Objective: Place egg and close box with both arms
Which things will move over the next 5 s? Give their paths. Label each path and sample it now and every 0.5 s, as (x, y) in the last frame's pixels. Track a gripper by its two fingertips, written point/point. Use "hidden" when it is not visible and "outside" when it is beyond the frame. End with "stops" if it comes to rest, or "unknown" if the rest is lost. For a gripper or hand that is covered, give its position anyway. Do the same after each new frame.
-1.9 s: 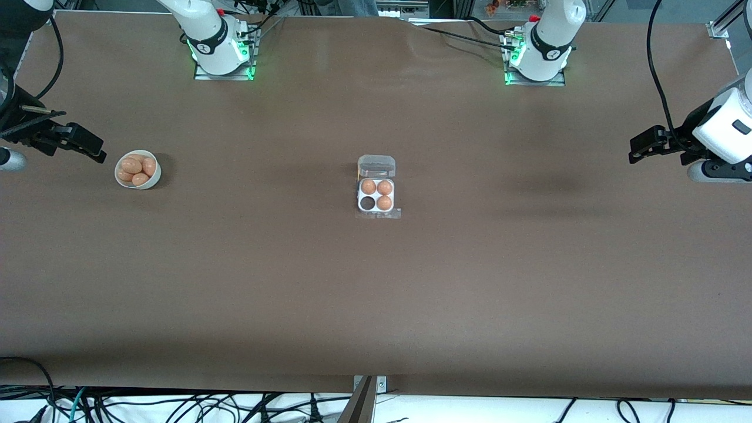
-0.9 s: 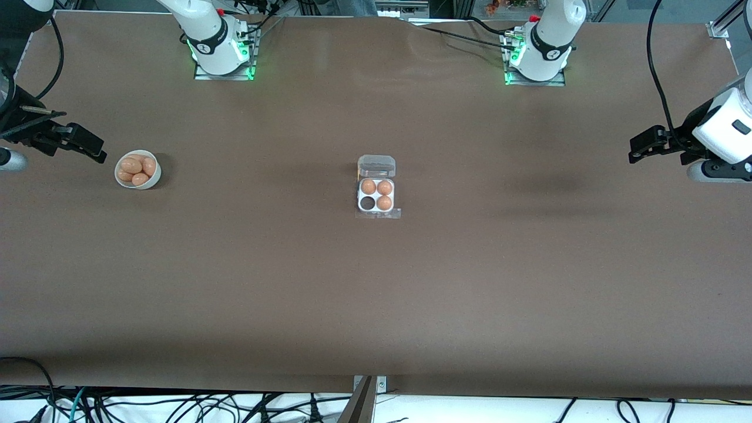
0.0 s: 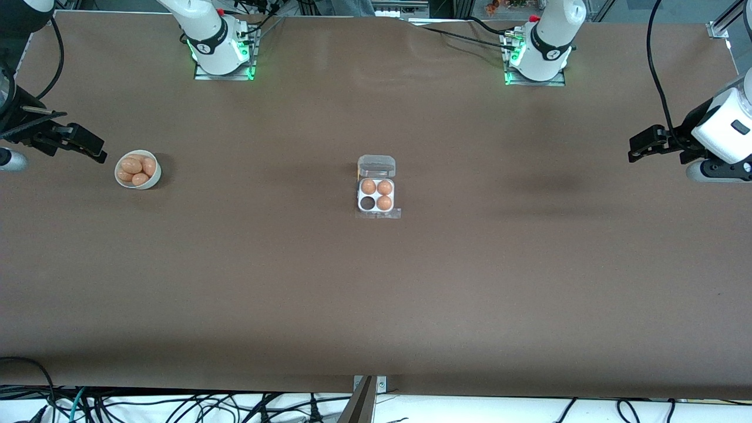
robot's right gripper: (57, 152)/(103, 159) (57, 152)/(103, 159) (58, 153)/(103, 160) (78, 160)/(121, 166) (97, 174)/(134, 179) (94, 171)/(127, 172) (108, 165)/(140, 166) (112, 164)/(142, 165) (121, 164)/(136, 165) (119, 166)/(134, 166) (122, 174)/(139, 175)

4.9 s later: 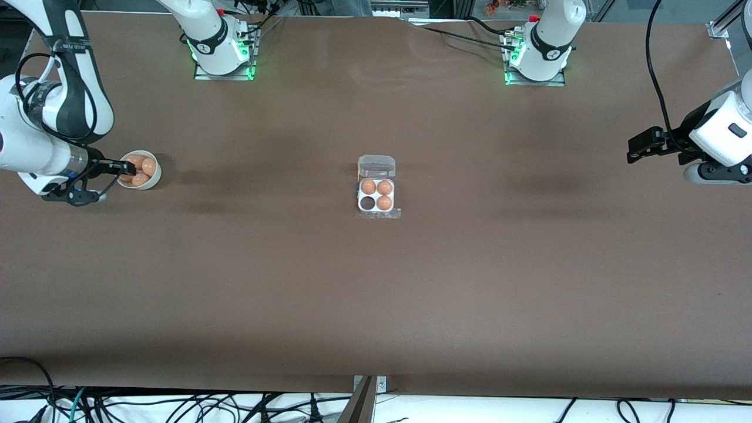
brown egg: (129, 168) (200, 186) (293, 199) (319, 200) (345, 201) (368, 202) stops
robot's left gripper: (631, 159)/(678, 159) (631, 159)/(678, 159) (631, 159)/(678, 159) (631, 159)/(678, 159) (631, 159)/(678, 159) (632, 159)/(679, 159) (632, 159)/(679, 159) (608, 155)/(641, 157) (523, 137)/(531, 138) (435, 134)/(436, 134) (390, 140)/(392, 140)
robot's right gripper: (114, 170)/(131, 171) (182, 187)/(200, 190) (277, 191)/(293, 198) (334, 193)/(348, 200) (355, 191)/(369, 198) (359, 189)/(373, 196) (355, 188)/(381, 201) (333, 210)/(361, 225) (283, 223)/(312, 238) (183, 228)/(219, 238) (82, 183)/(125, 189)

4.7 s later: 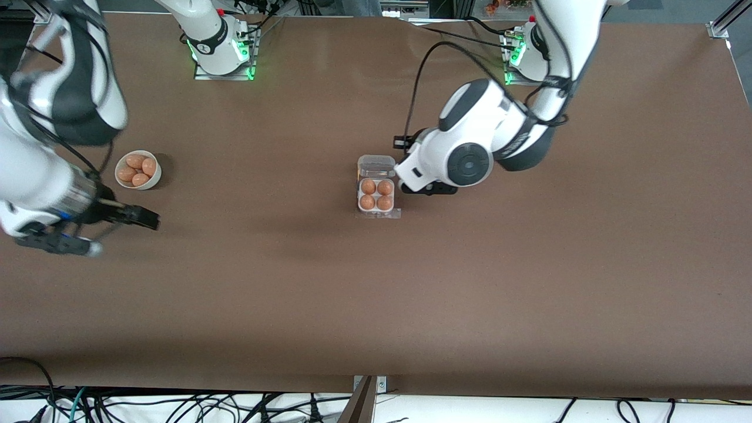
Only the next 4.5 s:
robot's left gripper: (409, 141)/(410, 141) (385, 137)/(387, 138) (382, 140)/(383, 140) (382, 158)/(383, 158) (383, 186)/(388, 186) (452, 208)/(485, 204) (536, 224)/(580, 217) (619, 216)/(669, 213) (638, 178)/(688, 179) (618, 167)/(663, 170)
robot's right gripper: (118, 219)/(158, 225) (63, 139)/(108, 146) (52, 139)/(98, 146) (63, 147)/(108, 152) stops

